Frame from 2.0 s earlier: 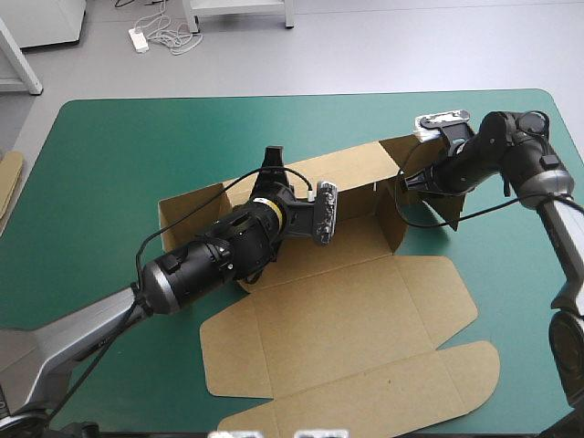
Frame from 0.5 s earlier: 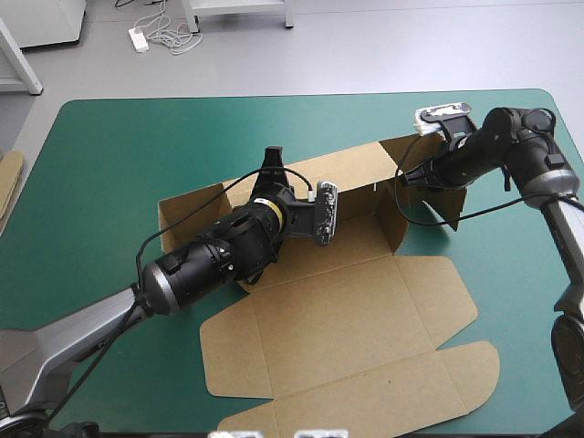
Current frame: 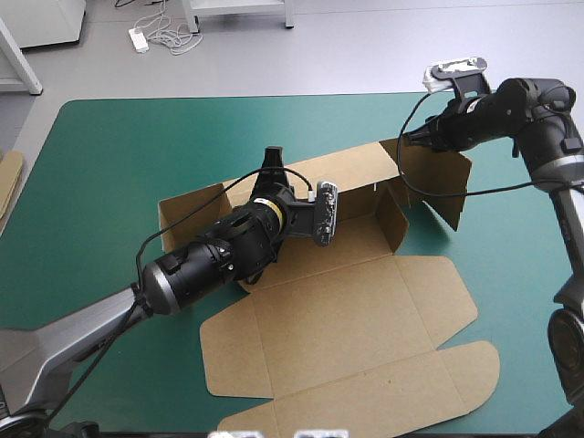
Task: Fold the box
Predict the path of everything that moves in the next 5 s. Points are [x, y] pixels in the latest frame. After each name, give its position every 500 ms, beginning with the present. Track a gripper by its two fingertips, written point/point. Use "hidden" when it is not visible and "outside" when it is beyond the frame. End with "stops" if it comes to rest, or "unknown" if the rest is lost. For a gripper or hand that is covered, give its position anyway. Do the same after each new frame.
right gripper: [409, 141]/[411, 146] [403, 125]/[405, 131] [401, 123]/[403, 128] [405, 143]/[408, 148] [399, 171]/[401, 177] [395, 187]/[397, 192] [399, 209]/[401, 214] [394, 215]/[396, 220] [387, 219]/[390, 225] [379, 214]/[382, 219] [374, 204]/[377, 209]

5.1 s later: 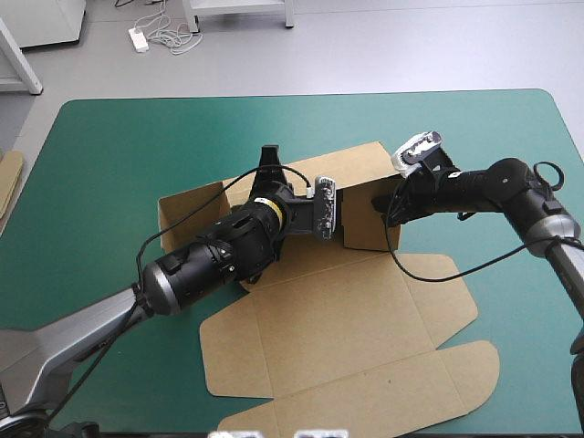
brown cardboard box: [334, 296] [334, 295] [335, 297] [338, 301] [339, 300] [337, 298] [345, 290] [366, 283] [375, 284] [372, 286] [370, 281]
left gripper: [297, 195]/[298, 208] [297, 195]/[298, 208] [297, 191]/[298, 220] [300, 180]/[306, 240] [243, 145]/[247, 198] [130, 115]/[127, 143] [103, 146]/[105, 174] [118, 165]/[119, 192] stops
right gripper: [372, 201]/[375, 206] [381, 194]/[384, 199] [384, 191]/[387, 196] [381, 192]/[384, 197] [381, 192]/[384, 197] [383, 189]/[386, 194] [397, 182]/[402, 185] [420, 175]/[426, 175] [425, 173]/[431, 173] [418, 167]/[425, 168] [416, 161]/[428, 167]

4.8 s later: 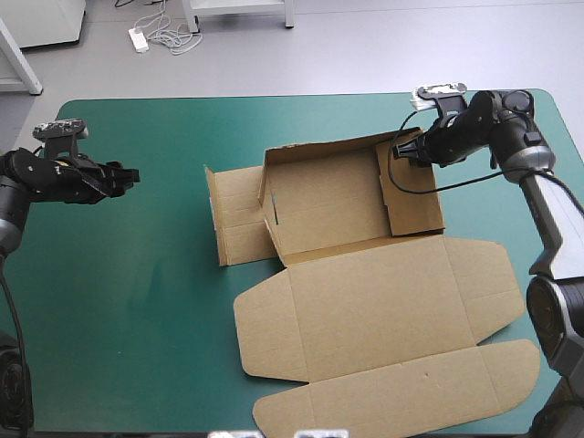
brown cardboard box: [372, 284] [368, 277] [364, 270] [363, 269] [363, 269] [365, 264] [360, 242] [344, 206] [339, 189] [347, 192] [354, 195]
left gripper: [120, 165]/[120, 193] [120, 167]/[121, 194] [121, 168]/[122, 196] [121, 169]/[122, 196] [121, 169]/[122, 196] [121, 168]/[122, 195] [132, 169]/[132, 192] [157, 175]/[157, 186] [183, 171]/[184, 177] [212, 157]/[213, 162] [240, 141]/[241, 147]
right gripper: [412, 160]/[423, 162] [422, 162]/[434, 175] [431, 164]/[444, 189] [405, 170]/[416, 178] [397, 175]/[413, 173] [405, 170]/[420, 167] [413, 145]/[420, 144] [417, 112]/[424, 112] [419, 95]/[426, 96] [418, 97]/[424, 98] [417, 100]/[423, 101]

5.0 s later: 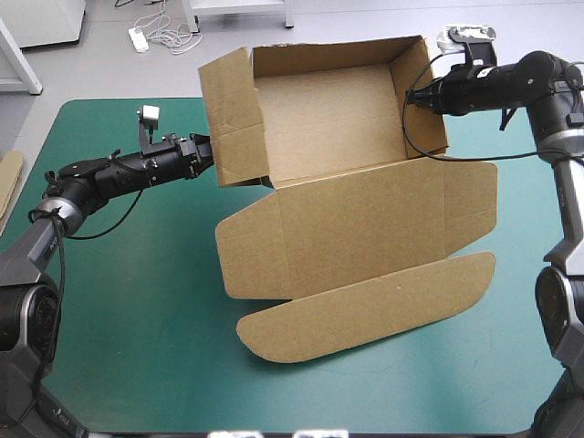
brown cardboard box: [354, 195] [357, 197] [360, 199] [353, 206] [328, 224] [334, 230] [325, 246] [322, 254] [318, 261] [316, 266] [314, 266]
left gripper: [239, 143]/[240, 149] [252, 117]/[253, 123] [268, 108]/[269, 114] [278, 124]/[278, 131] [257, 127]/[256, 136] [260, 154]/[258, 162] [245, 161]/[241, 167] [246, 168]/[242, 174] [247, 175]/[243, 181] [250, 178]/[244, 182] [256, 164]/[242, 168]
right gripper: [417, 99]/[423, 100] [416, 103]/[423, 104] [416, 108]/[422, 109] [409, 117]/[415, 117] [390, 128]/[396, 128] [391, 135]/[398, 135] [387, 152]/[393, 152] [384, 160]/[391, 160] [382, 169]/[388, 169] [379, 174]/[390, 174] [377, 169]/[400, 167]

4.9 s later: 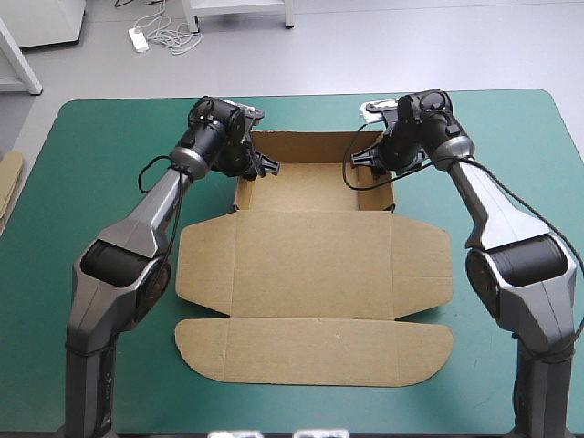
brown cardboard box: [314, 266] [314, 266] [314, 266] [314, 266] [314, 266] [327, 270] [344, 276] [399, 267] [463, 254] [490, 248] [491, 248]
left gripper: [255, 174]/[245, 176] [261, 128]/[232, 138] [195, 146]/[181, 179] [78, 213]/[123, 234] [61, 286]/[115, 308] [61, 302]/[114, 327] [57, 300]/[111, 328] [57, 299]/[110, 328] [57, 299]/[110, 328] [57, 299]/[110, 328] [51, 296]/[105, 326]
right gripper: [376, 172]/[399, 172] [380, 157]/[406, 151] [393, 113]/[405, 136] [394, 101]/[401, 132] [386, 139]/[406, 142] [387, 161]/[404, 157] [390, 174]/[399, 172] [456, 182]/[463, 181] [538, 188]/[546, 189] [568, 188]/[581, 190] [565, 155]/[582, 156]

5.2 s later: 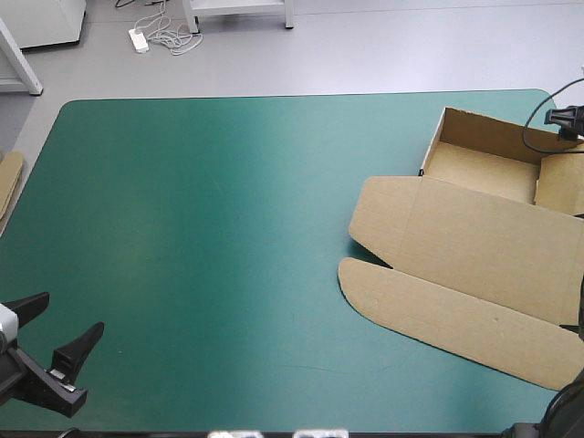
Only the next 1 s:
left gripper: [47, 295]/[102, 324] [28, 284]/[88, 308] [24, 282]/[84, 305]
right gripper: [565, 138]/[582, 137] [436, 133]/[459, 151] [400, 192]/[405, 208]

